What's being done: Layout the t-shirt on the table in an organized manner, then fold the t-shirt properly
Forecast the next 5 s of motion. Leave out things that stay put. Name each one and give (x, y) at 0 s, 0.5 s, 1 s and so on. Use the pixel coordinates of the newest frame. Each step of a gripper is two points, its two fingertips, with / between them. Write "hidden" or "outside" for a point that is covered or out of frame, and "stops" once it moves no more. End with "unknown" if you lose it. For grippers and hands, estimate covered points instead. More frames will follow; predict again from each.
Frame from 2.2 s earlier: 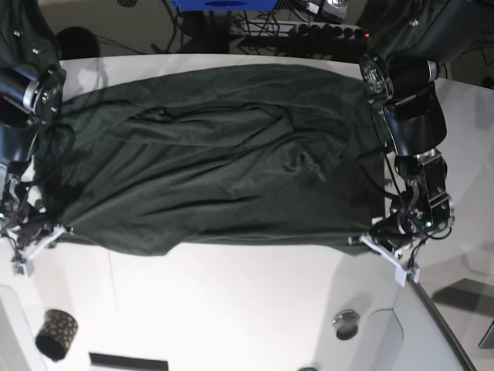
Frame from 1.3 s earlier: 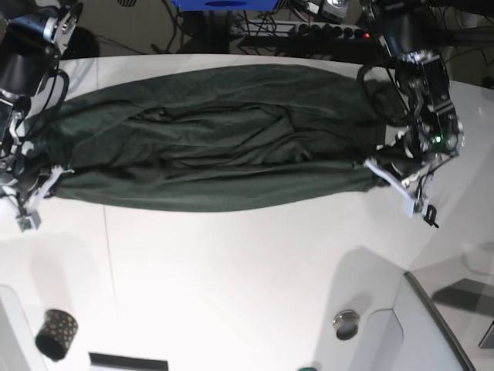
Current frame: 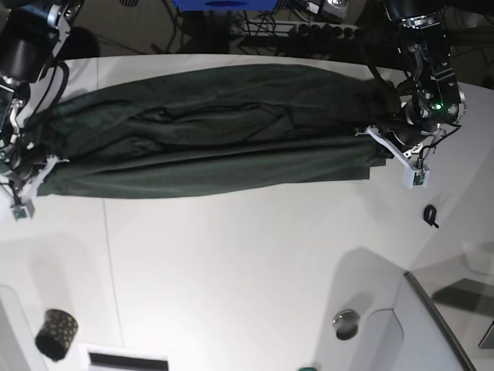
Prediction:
dark green t-shirt: (215, 131) (215, 131) (215, 130) (215, 130) (216, 130) (216, 130) (216, 130) (229, 128) (248, 126) (252, 126) (239, 127)
robot's left gripper: (383, 154)/(381, 154) (382, 142)/(380, 142) (394, 140)/(379, 140) (356, 155)/(350, 155) (410, 128)/(410, 128) (421, 90)/(391, 101) (400, 104)/(371, 116) (375, 127)/(367, 132) (414, 136)/(412, 136) (372, 143)/(370, 143) (310, 155)/(308, 155)
robot's right gripper: (49, 184)/(47, 185) (50, 174)/(49, 174) (50, 183)/(33, 185) (65, 192)/(61, 193) (78, 173)/(78, 173) (79, 162)/(79, 162) (80, 159)/(79, 159) (75, 166)/(75, 166) stops

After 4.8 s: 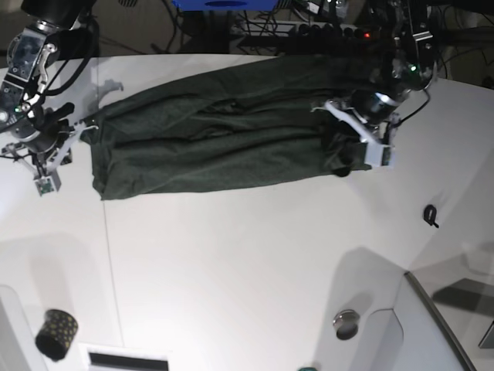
dark green t-shirt: (243, 127) (233, 128) (233, 128) (235, 128) (235, 128) (237, 126) (237, 126) (236, 127) (233, 128) (231, 130) (229, 131)
robot's left gripper: (328, 149)/(326, 149) (269, 148)/(267, 148) (296, 165)/(254, 154) (317, 107)/(306, 104) (337, 89)/(324, 88) (364, 70)/(334, 71) (362, 76)/(334, 78) (348, 78)/(348, 78) (323, 101)/(323, 101) (306, 136)/(305, 136) (283, 163)/(282, 163)
robot's right gripper: (74, 166)/(74, 166) (75, 156)/(74, 156) (97, 151)/(96, 151) stops

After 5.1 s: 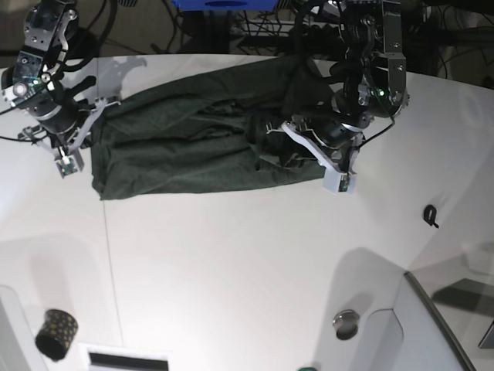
robot's left gripper: (284, 163)/(283, 163) (282, 156)/(281, 156) (316, 172)/(277, 169) (387, 128)/(352, 124) (374, 116)/(343, 116) (400, 115)/(369, 117) (413, 117)/(382, 119) (413, 121)/(385, 122) (424, 134)/(424, 134) (365, 136)/(365, 136) (333, 156)/(333, 156)
robot's right gripper: (96, 150)/(96, 150) (96, 151)/(96, 151) (108, 151)/(107, 151) (143, 161)/(142, 162) (142, 161)/(141, 161) (93, 165)/(66, 166) (99, 165)/(79, 155) (139, 151)/(118, 147) (157, 148)/(135, 146) (156, 147)/(136, 145) (148, 138)/(143, 138)

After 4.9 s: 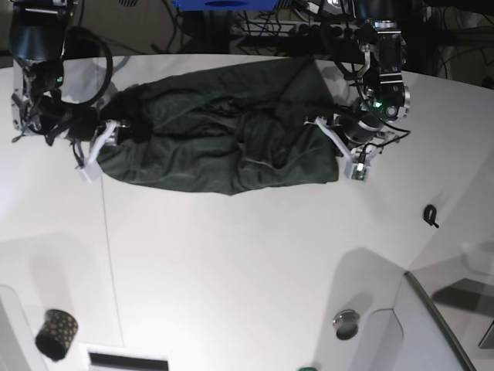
dark green t-shirt: (226, 130) (222, 131) (236, 131) (250, 131) (261, 131) (261, 130) (261, 130) (261, 130) (262, 130) (267, 130) (269, 130)
robot's left gripper: (335, 153)/(335, 153) (324, 168)/(324, 168) (319, 192)/(319, 192) (402, 115)/(402, 114) (417, 100)/(417, 99) (416, 78)/(416, 78) (422, 77)/(422, 77) (457, 73)/(456, 73) (449, 71)/(449, 71) (451, 73)/(451, 73) (451, 81)/(451, 81)
robot's right gripper: (151, 138)/(141, 138) (145, 147)/(143, 147) (200, 161)/(197, 161) (269, 145)/(266, 146) (299, 137)/(296, 137) (329, 141)/(311, 147) (345, 144)/(328, 157) (252, 150)/(251, 150) (294, 167)/(293, 167) (299, 147)/(298, 147) (298, 107)/(298, 107)

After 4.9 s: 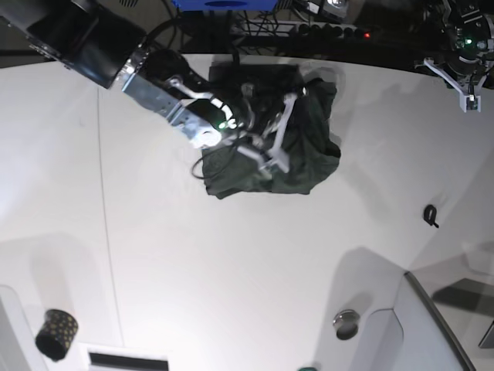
dark green t-shirt: (269, 131) (269, 130) (271, 130) (272, 131) (273, 130) (274, 130) (277, 127) (278, 126) (278, 126) (274, 127) (259, 131)
robot's left gripper: (452, 84)/(452, 84) (453, 84)/(453, 84) (399, 129)/(399, 129) (308, 186)/(307, 186) (323, 184)/(322, 184) (322, 168)/(322, 168) (330, 131)/(330, 131) (353, 153)/(353, 153) (394, 126)/(364, 137) (343, 131)/(313, 136) (281, 155)/(273, 155)
robot's right gripper: (286, 116)/(285, 116) (327, 98)/(327, 99) (229, 206)/(228, 206) (219, 185)/(218, 185) (191, 172)/(191, 173) (228, 131)/(228, 131) (212, 105)/(212, 105) (194, 123)/(194, 123) (155, 130)/(154, 130) (155, 130)/(154, 130) (143, 136)/(143, 136)

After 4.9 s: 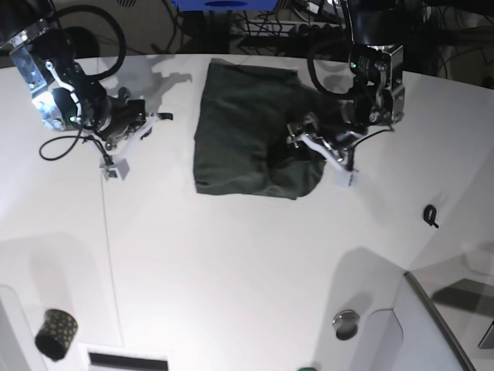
dark green t-shirt: (259, 131) (262, 131) (246, 154) (231, 156) stops
robot's left gripper: (297, 156)/(275, 158) (281, 166)/(274, 163) (248, 195)/(244, 187) (210, 185)/(208, 176) (209, 185)/(208, 176) (205, 230)/(199, 179) (254, 245)/(234, 204) (310, 148)/(310, 148) (351, 147)/(351, 147) (284, 143)/(283, 143) (277, 120)/(277, 119)
robot's right gripper: (153, 131)/(153, 131) (85, 140)/(85, 140) (77, 139)/(76, 138) (77, 128)/(77, 128) (77, 128)/(77, 128) (77, 130)/(77, 130) (88, 136)/(88, 136) (162, 138)/(162, 138) (194, 142)/(194, 142) (204, 119)/(204, 119) (202, 107)/(202, 107)

